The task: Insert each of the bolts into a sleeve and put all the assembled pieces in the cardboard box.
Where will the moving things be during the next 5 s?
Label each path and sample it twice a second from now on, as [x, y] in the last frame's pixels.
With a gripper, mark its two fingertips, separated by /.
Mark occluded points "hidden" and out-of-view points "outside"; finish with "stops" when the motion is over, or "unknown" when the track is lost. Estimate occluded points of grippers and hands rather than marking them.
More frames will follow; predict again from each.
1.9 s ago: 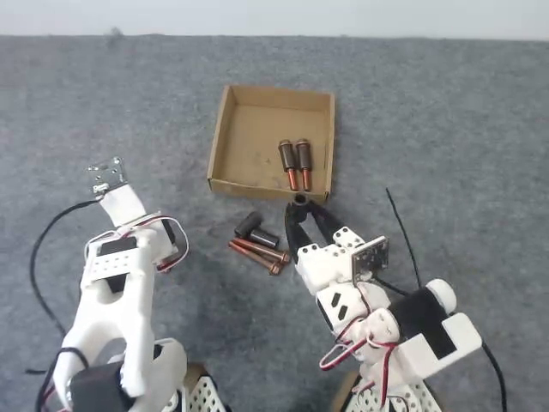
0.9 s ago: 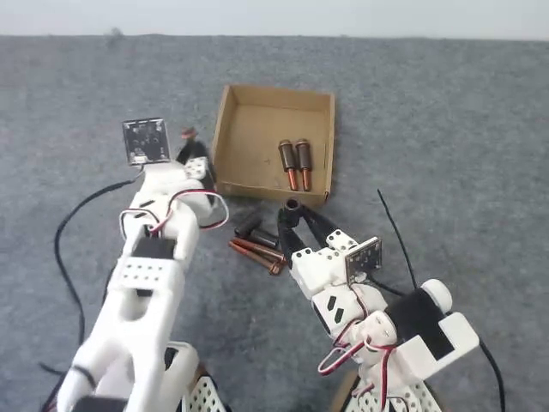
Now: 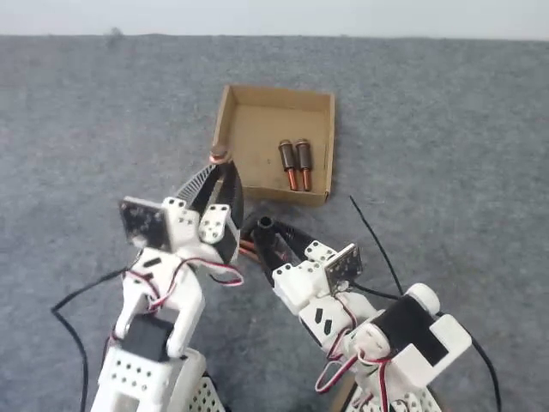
copper bolt: [223, 169] [235, 191] [241, 194] [247, 199] [250, 207] [251, 214] [251, 219] [253, 228] [260, 237] [266, 237] [270, 235]
left gripper: [217, 164]/[229, 162] [229, 186]/[243, 185] [235, 190]/[249, 188] [239, 195]/[253, 194] [242, 202]/[257, 202] [243, 207]/[261, 209] [242, 209]/[265, 213] [241, 212]/[267, 216] [235, 212]/[259, 216] [210, 214]/[230, 215] [173, 225]/[184, 225]
right gripper: [256, 232]/[274, 224] [251, 238]/[269, 231] [251, 238]/[268, 231] [251, 238]/[267, 231] [250, 240]/[266, 234] [249, 242]/[265, 235] [249, 241]/[266, 234] [249, 240]/[266, 233] [252, 239]/[269, 232] [256, 237]/[274, 230] [261, 236]/[278, 229]

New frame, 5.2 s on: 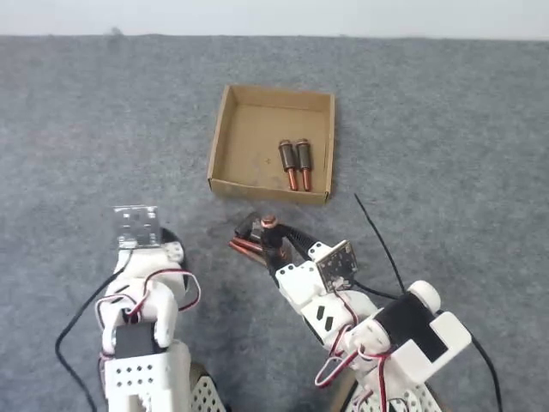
copper bolt: [271, 234] [285, 207] [299, 179] [313, 152] [312, 145] [317, 150] [318, 157] [309, 158] stops
black sleeve: [271, 234] [285, 204] [298, 174] [311, 144] [310, 137] [315, 142] [317, 148] [308, 150] stops
right gripper: [262, 235]/[280, 228] [276, 207]/[294, 201] [291, 179]/[308, 173] [305, 150]/[322, 145] [303, 147]/[321, 141] [305, 151]/[326, 145] [305, 159]/[329, 153] [275, 205]/[296, 198] [258, 238]/[275, 228] [256, 242]/[271, 228] [254, 242]/[269, 227]

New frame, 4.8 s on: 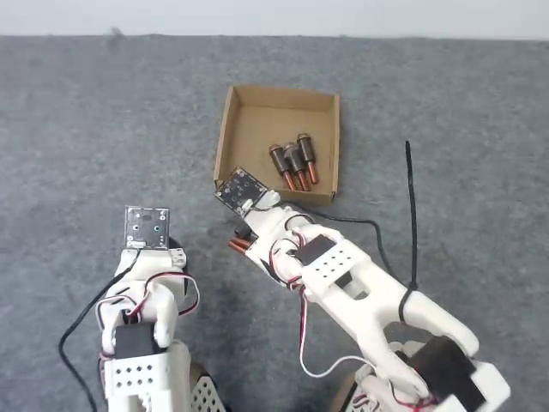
left gripper: [160, 238]/[169, 238] [160, 238]/[169, 238] [160, 238]/[169, 238] [160, 238]/[169, 238] [160, 238]/[169, 238] [160, 238]/[169, 238] [160, 238]/[169, 238] [160, 238]/[169, 238] [160, 240]/[169, 241] [160, 244]/[169, 245] [183, 229]/[193, 232]
right gripper: [253, 241]/[269, 227] [256, 244]/[270, 227] [260, 245]/[272, 228] [260, 245]/[272, 229] [260, 245]/[271, 229] [261, 245]/[270, 231] [261, 243]/[270, 230] [275, 229]/[287, 217] [325, 225]/[340, 218] [383, 225]/[401, 223] [397, 232]/[415, 232]

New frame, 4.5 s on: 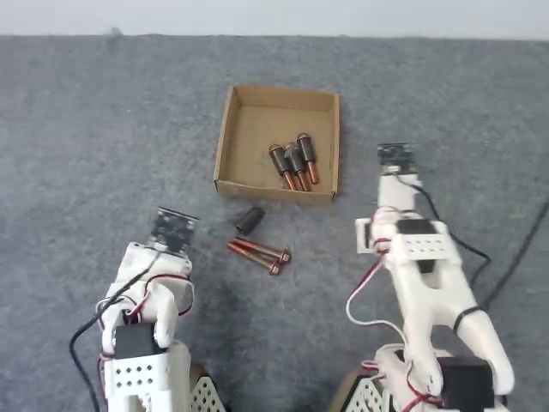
copper bolt: [255, 257] [255, 257] [255, 257] [255, 257] hidden hidden hidden [258, 263] [254, 271] stops
left gripper: [160, 244]/[169, 245] [183, 229]/[193, 232] [207, 213]/[217, 218] [238, 216]/[248, 225] [261, 236]/[263, 251] [260, 249]/[257, 264] [265, 241]/[261, 257] [266, 239]/[264, 256] [270, 236]/[266, 254] [274, 238]/[273, 249] [274, 235]/[275, 244]
right gripper: [383, 225]/[401, 223] [397, 232]/[415, 232] [412, 240]/[430, 241] [420, 245]/[438, 246] stops

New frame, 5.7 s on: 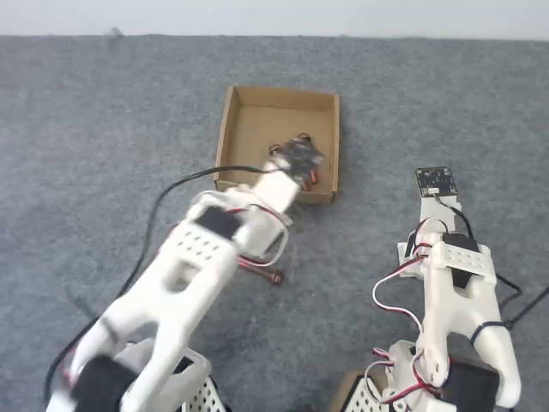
black sleeve: hidden hidden hidden hidden hidden [299, 142] [281, 185] [279, 198] [282, 204] [284, 209] [284, 209]
copper bolt: hidden [180, 196] [150, 215] [150, 216] [150, 217] [150, 218] [150, 218] [161, 200] [174, 176] [196, 154] [239, 142]
left gripper: [250, 215]/[259, 220] [174, 191]/[184, 191] [144, 211]/[155, 209] [144, 212]/[155, 210] [144, 214]/[155, 211] [144, 215]/[155, 212] [144, 215]/[155, 212] [154, 195]/[166, 193] [165, 171]/[178, 169] [187, 148]/[201, 146] [231, 135]/[246, 135]
right gripper: [419, 245]/[437, 245] [419, 245]/[437, 245] [405, 206]/[423, 203] [365, 180]/[383, 176] [326, 153]/[344, 148] [290, 141]/[309, 135] [271, 185]/[290, 178] [270, 199]/[289, 192] [272, 205]/[291, 197] [274, 209]/[293, 202] [274, 209]/[293, 202]

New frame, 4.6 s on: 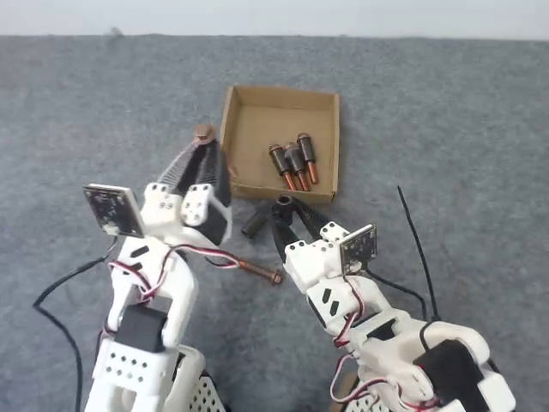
copper bolt: [208, 149] [247, 141] [272, 140] [277, 152] [277, 159] [274, 166] [274, 168] [277, 197] [277, 199] [284, 212] [284, 212]
left gripper: [199, 143]/[214, 142] [239, 133]/[254, 133] [265, 132]/[280, 133] [270, 145]/[285, 147] [269, 151]/[285, 153] [267, 160]/[282, 162] [268, 166]/[282, 168] [270, 192]/[285, 195] [269, 194]/[285, 196] [269, 202]/[293, 208] [269, 210]/[296, 215]

